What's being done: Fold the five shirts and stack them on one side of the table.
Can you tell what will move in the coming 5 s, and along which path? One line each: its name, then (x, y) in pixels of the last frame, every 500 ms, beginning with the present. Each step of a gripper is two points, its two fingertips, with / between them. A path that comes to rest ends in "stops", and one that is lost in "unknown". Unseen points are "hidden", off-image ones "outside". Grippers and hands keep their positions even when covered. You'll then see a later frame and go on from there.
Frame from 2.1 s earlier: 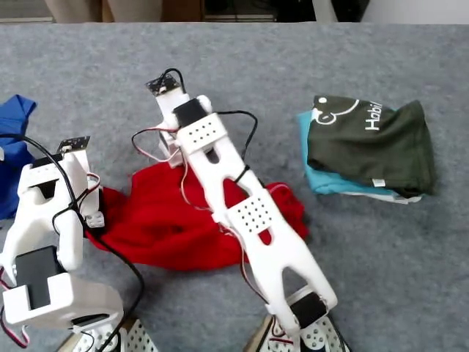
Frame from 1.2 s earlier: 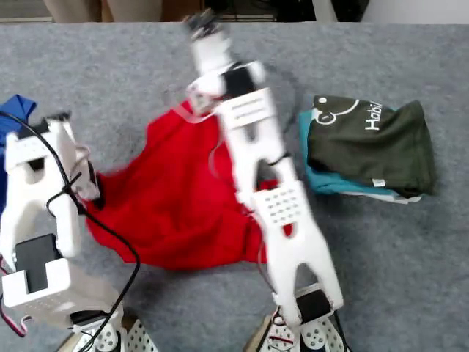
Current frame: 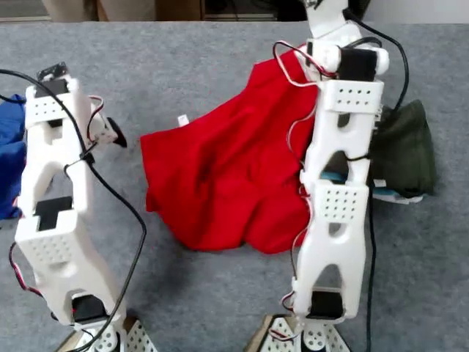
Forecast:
red t-shirt: (235, 163) (232, 165) (231, 165) (231, 165) (225, 162) (209, 129) (192, 97) (186, 133) (184, 158) (160, 140) (151, 126)
left gripper: (94, 161)/(125, 146) (123, 147)/(152, 124) (134, 145)/(151, 133) (142, 143)/(150, 141) (139, 132)/(142, 130) (111, 88)/(115, 86) (50, 78)/(53, 75) (0, 145)/(0, 142) (7, 162)/(9, 158) (14, 128)/(19, 125) (4, 104)/(8, 101)
right gripper: (312, 57)/(317, 56) (300, 65)/(305, 64) (300, 65)/(305, 64) (300, 65)/(304, 64) (288, 64)/(293, 63) (271, 37)/(276, 37) (290, 0)/(299, 0) (339, 0)/(355, 0) (312, 0)/(326, 0) (217, 0)/(224, 0) (202, 0)/(208, 0)

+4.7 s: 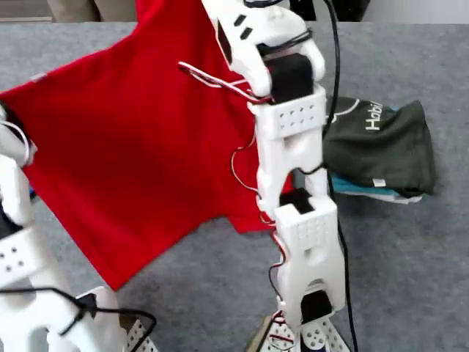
red t-shirt: (148, 132) (152, 122) (163, 141) (176, 150) (172, 147) (161, 132) (183, 142) (177, 169) (144, 162) (132, 153) (132, 149)
left gripper: (0, 107)/(3, 104) (6, 103)/(11, 100) (35, 131)/(40, 128) (60, 159)/(65, 157) (50, 155)/(56, 153) (9, 137)/(13, 134) (0, 181)/(0, 178) (0, 206)/(0, 203) (0, 172)/(0, 169) (0, 140)/(0, 137) (0, 129)/(0, 126)
right gripper: (203, 0)/(210, 0) (201, 0)/(207, 0) (224, 27)/(229, 25) (255, 36)/(260, 34) (261, 32)/(266, 30) (270, 11)/(279, 10) (330, 11)/(350, 10) (281, 4)/(298, 4) (215, 0)/(223, 0) (196, 0)/(202, 0) (196, 2)/(202, 1)

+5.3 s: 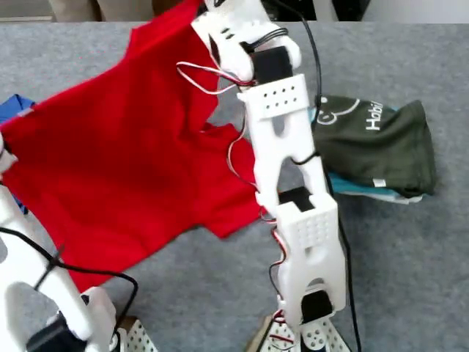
red t-shirt: (136, 153) (159, 180) (161, 188) (164, 192) (164, 193) (162, 193) (160, 194) stops
left gripper: (0, 137)/(0, 134) (51, 196)/(56, 193) (63, 227)/(68, 225) (72, 249)/(77, 246) (78, 257)/(84, 255) (78, 263)/(93, 259) (66, 261)/(90, 254) (48, 242)/(67, 235) (57, 231)/(75, 223) (71, 235)/(88, 227) (67, 233)/(83, 225)
right gripper: (202, 6)/(207, 4) (224, 54)/(229, 51) (237, 81)/(241, 79) (252, 131)/(256, 128) (257, 171)/(261, 168) (257, 191)/(263, 182) (250, 189)/(262, 172) (224, 180)/(238, 163) (203, 182)/(218, 169) (208, 185)/(221, 176) (214, 169)/(227, 160)

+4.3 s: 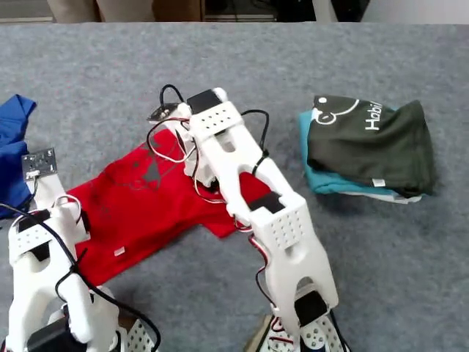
left gripper: (73, 236)/(89, 228) (68, 234)/(85, 226) (64, 232)/(81, 224) (63, 234)/(80, 226) (65, 236)/(81, 228) (67, 239)/(83, 230) (69, 244)/(85, 236) (66, 249)/(81, 240) (44, 253)/(59, 243) (33, 258)/(47, 247) (37, 265)/(50, 254)
right gripper: (206, 191)/(219, 183) (212, 175)/(225, 167) (218, 160)/(231, 151) (217, 147)/(229, 138) (222, 138)/(234, 130) (231, 151)/(242, 143) (235, 179)/(246, 169) (240, 202)/(250, 190) (243, 207)/(251, 190) (247, 218)/(251, 199) (251, 238)/(248, 219)

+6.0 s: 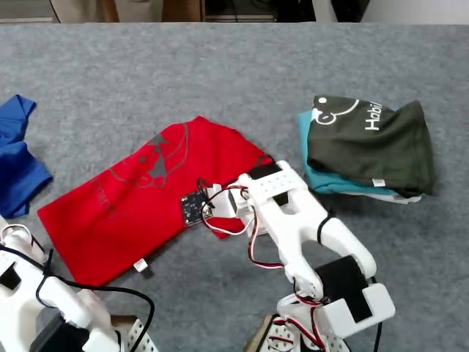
red t-shirt: (156, 196) (156, 196) (156, 196) (156, 196) (156, 195) (153, 194) (148, 193) stops
right gripper: (247, 234)/(243, 216) (246, 239)/(242, 222) (243, 241)/(239, 225) (240, 234)/(237, 224) (236, 224)/(234, 220) (230, 195)/(229, 191) (220, 167)/(219, 162) (208, 151)/(207, 146) (217, 139)/(217, 134) (228, 152)/(227, 147) (224, 152)/(222, 139)

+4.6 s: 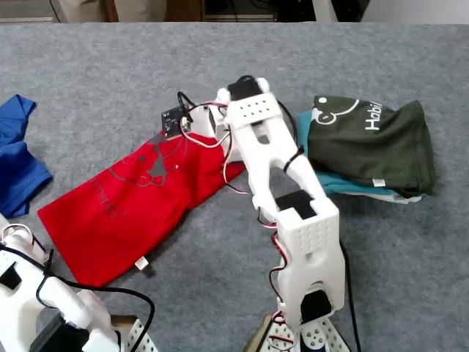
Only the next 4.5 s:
left gripper: (37, 265)/(50, 254) (37, 265)/(50, 254) (37, 265)/(50, 254) (37, 265)/(50, 254) (27, 264)/(44, 249) (57, 269)/(77, 251) (64, 269)/(82, 252) (73, 264)/(89, 251) (79, 254)/(87, 248) (73, 249)/(78, 244)
right gripper: (230, 156)/(229, 151) (217, 153)/(215, 140) (191, 156)/(189, 139) (174, 155)/(176, 138) (217, 107)/(221, 91) (218, 107)/(223, 92) (218, 112)/(223, 97) (218, 116)/(223, 101) stops

